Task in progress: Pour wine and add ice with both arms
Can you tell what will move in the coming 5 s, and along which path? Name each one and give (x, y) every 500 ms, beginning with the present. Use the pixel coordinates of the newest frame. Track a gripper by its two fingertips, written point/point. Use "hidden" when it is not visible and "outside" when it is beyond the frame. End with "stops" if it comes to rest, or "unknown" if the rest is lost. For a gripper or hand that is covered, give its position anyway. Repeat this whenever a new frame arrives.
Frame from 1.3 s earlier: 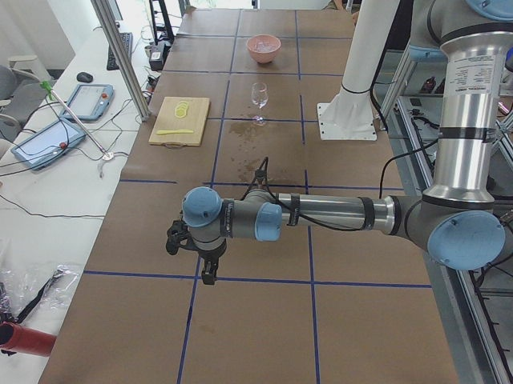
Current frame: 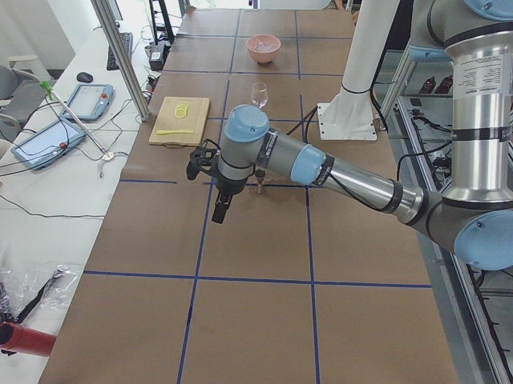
robot's left gripper: (216, 224)/(225, 199) (229, 184)/(237, 161) (250, 172)/(254, 149) (263, 170)/(265, 147) (279, 166)/(276, 145) (291, 174)/(286, 155) (291, 174)/(287, 156) (285, 182)/(282, 164) (280, 185)/(278, 167) (278, 187)/(276, 170) (275, 187)/(273, 170)

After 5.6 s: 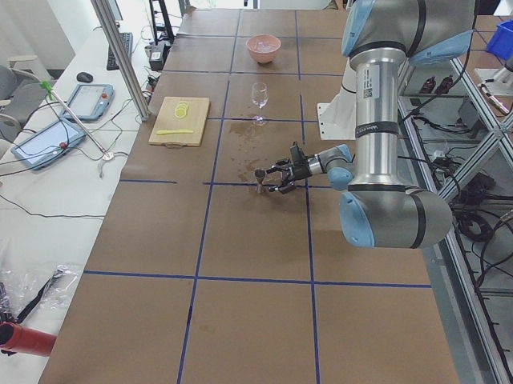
robot's left gripper: (267, 191)/(265, 174) (265, 191)/(263, 175) (262, 189)/(260, 173) (259, 189)/(257, 173) (257, 189)/(254, 173) (255, 188)/(253, 173) (255, 189)/(253, 174) (255, 189)/(252, 175) (254, 190)/(252, 177) stops

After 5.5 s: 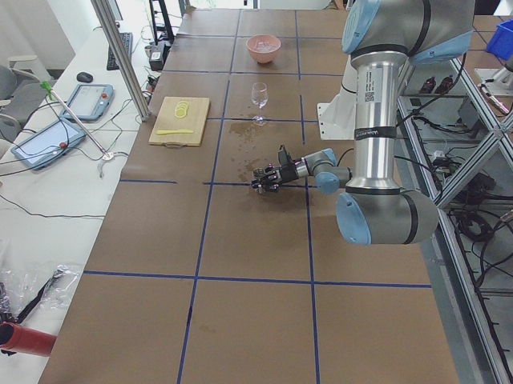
metal jigger: (259, 180) (258, 172) (258, 164) (257, 156) (255, 149) (254, 141) (253, 131) (254, 120) (255, 108) (256, 97) (260, 92)
robot's left gripper: (253, 187)/(252, 183) (252, 183)/(252, 179) (252, 174)/(252, 170) (249, 160)/(249, 156) (247, 150)/(247, 146) (246, 145)/(247, 142) (246, 135)/(247, 132) (246, 124)/(247, 121) (247, 109)/(248, 106) (248, 102)/(249, 100) (252, 94)/(253, 91)
robot's right gripper: (246, 7)/(248, 2) (246, 7)/(247, 2) (246, 8)/(247, 3) (246, 12)/(248, 7) (247, 18)/(249, 13) (254, 24)/(255, 18) (261, 30)/(261, 24) (263, 35)/(263, 28) (263, 37)/(264, 30) stops

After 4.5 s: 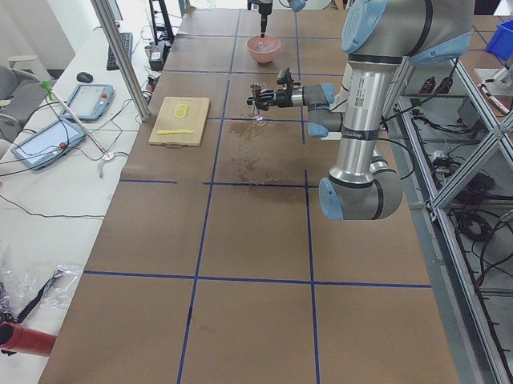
metal jigger: (256, 98) (260, 92) (264, 87) (261, 87) (259, 87) (257, 87) stops
robot's left gripper: (248, 103)/(249, 100) (251, 94)/(253, 92) (256, 92)/(258, 90) (257, 92)/(258, 91) (253, 93)/(255, 92) (248, 90)/(249, 90) stops

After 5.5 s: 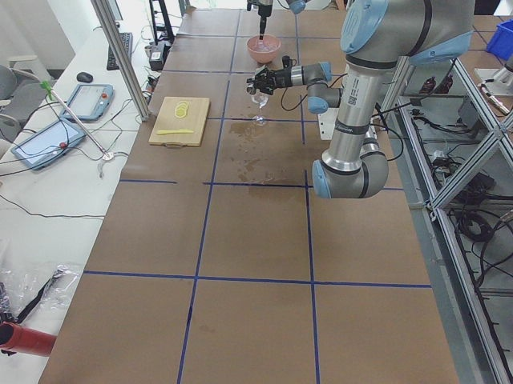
metal jigger: (255, 82) (255, 81) (256, 79) (255, 80) (253, 83) (251, 86) (249, 91) (247, 100) (246, 104) (245, 106) (245, 108)
robot's left gripper: (247, 82)/(249, 86) (247, 81)/(248, 85) (248, 79)/(249, 82) (247, 80)/(249, 81) (245, 80)/(247, 81) (242, 86)/(243, 86) (239, 96)/(241, 95) (238, 103)/(240, 102) (237, 107)/(239, 106) stops
robot's right gripper: (262, 41)/(263, 34) (262, 41)/(263, 34) (262, 41)/(262, 35) (262, 41)/(262, 35) (260, 43)/(260, 36) (261, 46)/(261, 39) (262, 48)/(262, 41) (261, 48)/(261, 43) stops

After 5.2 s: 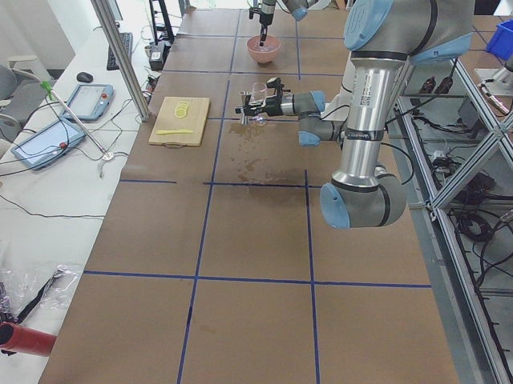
metal jigger: (244, 109) (245, 113) (246, 125) (247, 139) (246, 157) (249, 167) (253, 175) (257, 178) (258, 179) stops
robot's left gripper: (236, 111)/(238, 109) (237, 115)/(238, 114) (238, 128)/(239, 125) (239, 145)/(240, 142) (239, 162)/(240, 158) (240, 174)/(241, 170) (246, 179)/(247, 175) (252, 182)/(252, 178) stops
robot's right gripper: (262, 48)/(262, 46) (261, 42)/(261, 40) (257, 35)/(257, 33) (256, 32)/(256, 31) (256, 30)/(256, 29) (251, 24)/(251, 24) (248, 21)/(249, 21) (249, 24)/(250, 24) stops

